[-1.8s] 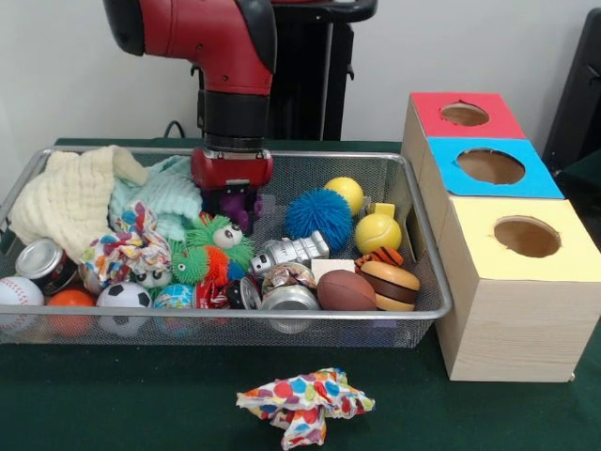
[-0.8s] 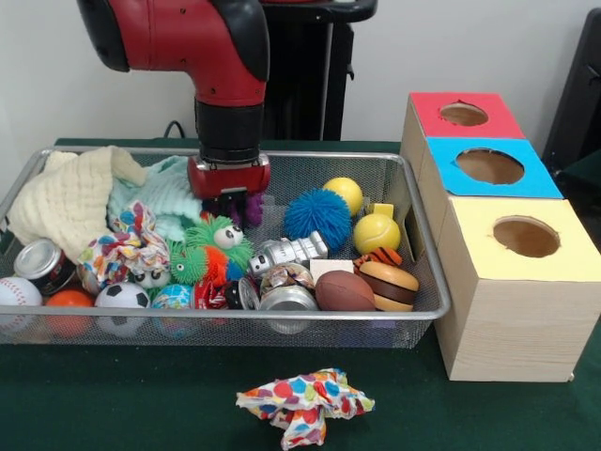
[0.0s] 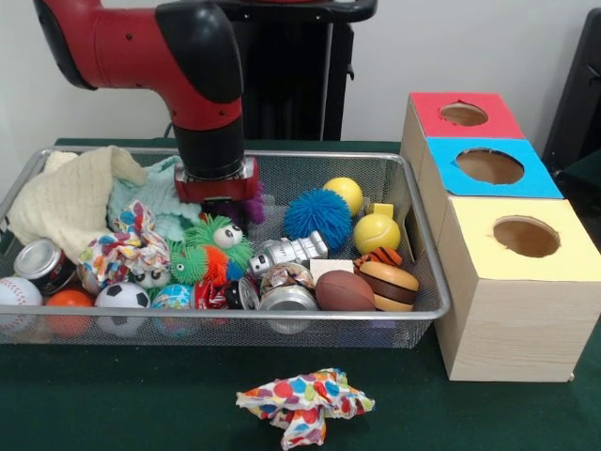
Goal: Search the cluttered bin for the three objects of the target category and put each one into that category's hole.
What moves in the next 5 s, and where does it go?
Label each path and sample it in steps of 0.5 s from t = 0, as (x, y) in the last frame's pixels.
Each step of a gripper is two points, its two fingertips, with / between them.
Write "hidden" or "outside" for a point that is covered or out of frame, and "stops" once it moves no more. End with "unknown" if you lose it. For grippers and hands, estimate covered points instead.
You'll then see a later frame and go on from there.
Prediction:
purple spiky toy: (239, 204) (240, 204) (247, 200) (251, 195) (244, 199) (238, 196) (239, 199) (245, 204) (249, 206) stops
gripper: (230, 237)/(222, 237) (245, 235)/(216, 238) (253, 230)/(225, 232) (256, 221)/(229, 223) (252, 223)/(224, 226) (238, 220)/(209, 222) (233, 195)/(204, 196) (232, 173)/(201, 174) (246, 184)/(217, 185) (229, 246)/(198, 245) (216, 258)/(186, 257)

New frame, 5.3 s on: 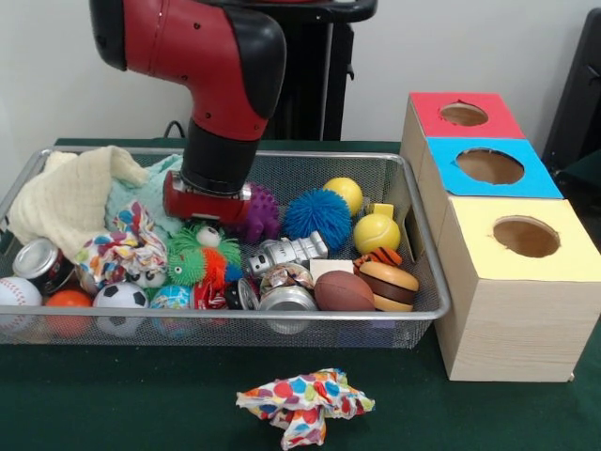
green googly-eyed puffer ball: (206, 254) (192, 251) (200, 244) (226, 235) (257, 225) (270, 217) (288, 197) (305, 176) (316, 175) (311, 212) (336, 223)
mint green cloth: (149, 200) (141, 207) (147, 207) (161, 205) (173, 203) (178, 205) stops
silver toy robot: (288, 253) (290, 254) (292, 255) (294, 254) (298, 252) (301, 250) (310, 242) (316, 239) (300, 251) (300, 254) (297, 248)
gripper: (196, 262)/(179, 261) (168, 265)/(168, 265) (199, 247)/(199, 247) (239, 231)/(239, 231) (279, 221)/(279, 221) (295, 212)/(295, 212) (309, 194)/(309, 194) (323, 166)/(323, 166) (329, 157)/(329, 157) (331, 154)/(321, 156) (341, 153)/(312, 158)

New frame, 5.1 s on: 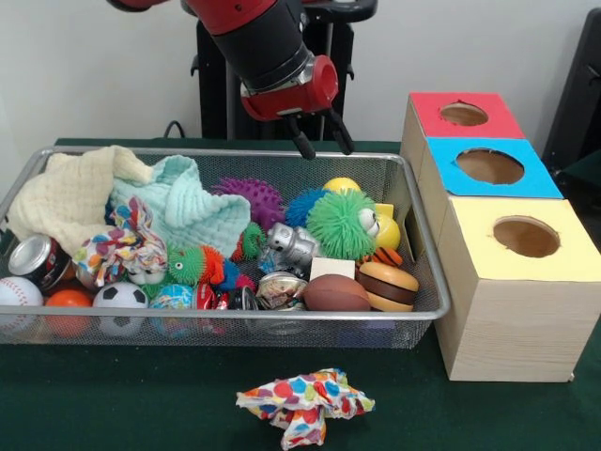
mint green cloth: (182, 205) (182, 205) (180, 206) (169, 212) (163, 221) (160, 224) (158, 226) (158, 226) (158, 226) (155, 226) (153, 210)
multicoloured spiky caterpillar toy: (238, 242) (238, 242) (238, 242) (235, 242) (230, 248) (224, 252) (219, 255) (218, 255) (214, 253) (212, 253) (209, 247)
black soda can: (39, 262) (39, 262) (39, 262) (39, 262) (36, 261) (35, 261) (34, 261) (34, 261) (32, 260) (30, 259) (24, 255)
gripper: (340, 154)/(311, 159) (295, 174)/(265, 177) (227, 199)/(195, 201) (193, 225)/(161, 226) (189, 260)/(157, 262) (182, 268)/(155, 268) (166, 272)/(165, 272) (164, 273)/(163, 273) (160, 272)/(159, 272) (157, 273)/(156, 273) (146, 248)/(140, 248)

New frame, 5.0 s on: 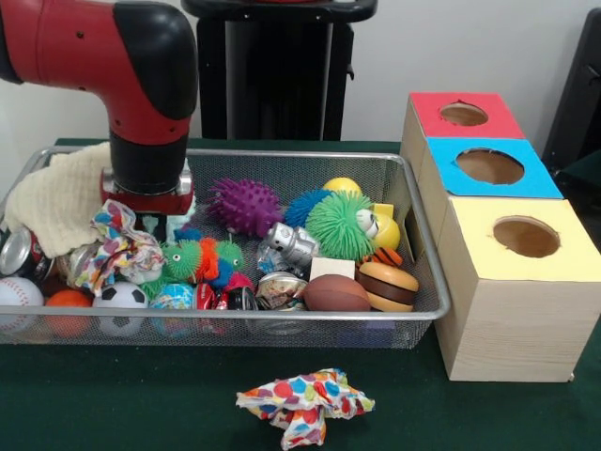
purple spiky toy: (246, 207) (246, 207) (246, 207) (247, 207) (249, 207) (251, 206) (254, 205) (257, 204) stops
mint green cloth: (153, 211) (151, 202) (158, 205) (164, 213) (173, 217) (179, 217) (189, 218) (193, 218) (195, 217) (198, 214) (202, 209)
cream cloth: (64, 197) (61, 197) (63, 198) (67, 199) (71, 199) (73, 199) stops
multicoloured spiky caterpillar toy: (208, 247) (213, 246) (223, 247) (231, 247) (242, 244) (248, 241) (256, 239) (259, 238) (262, 236) (264, 238) (256, 247)
gripper: (146, 248)/(140, 249) (159, 244)/(126, 245) (176, 246)/(145, 247) (201, 267)/(171, 267) (219, 265)/(190, 265) (226, 261)/(198, 261) (240, 259)/(211, 258) (239, 255)/(213, 254) (246, 255)/(221, 255) (252, 245)/(224, 244) (271, 189)/(239, 188)

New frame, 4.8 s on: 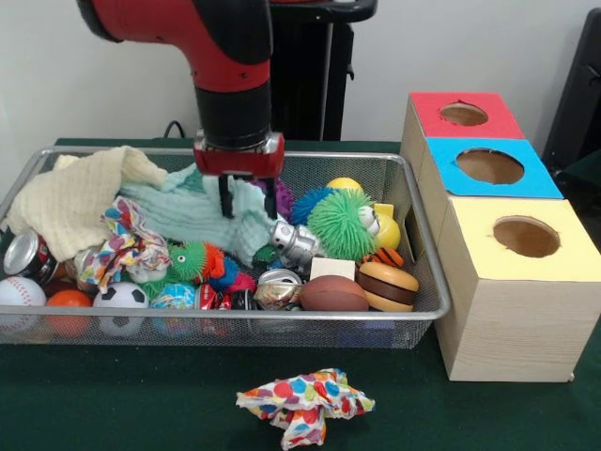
multicoloured spiky caterpillar toy: (262, 244) (251, 249) (251, 249) (251, 249) (251, 249) (251, 249) (251, 249) (252, 256) hidden hidden hidden
gripper: (262, 216)/(231, 215) (270, 158)/(237, 157) (240, 156)/(206, 154) (207, 179)/(173, 175) (204, 213)/(171, 210) (228, 225)/(196, 222) (244, 237)/(212, 235) (261, 262)/(231, 260) (266, 273)/(236, 271) (265, 276)/(236, 274) (270, 272)/(241, 269)

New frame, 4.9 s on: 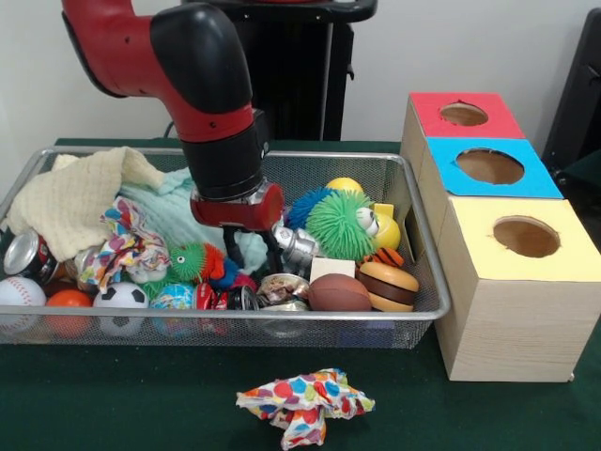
gripper: (267, 274)/(239, 271) (288, 256)/(260, 254) (299, 236)/(270, 236) (302, 234)/(273, 233) (303, 245)/(273, 245) (290, 270)/(259, 270) (293, 278)/(262, 279) (292, 283)/(262, 283) (293, 282)/(262, 283) (293, 275)/(263, 276) (291, 266)/(261, 267)

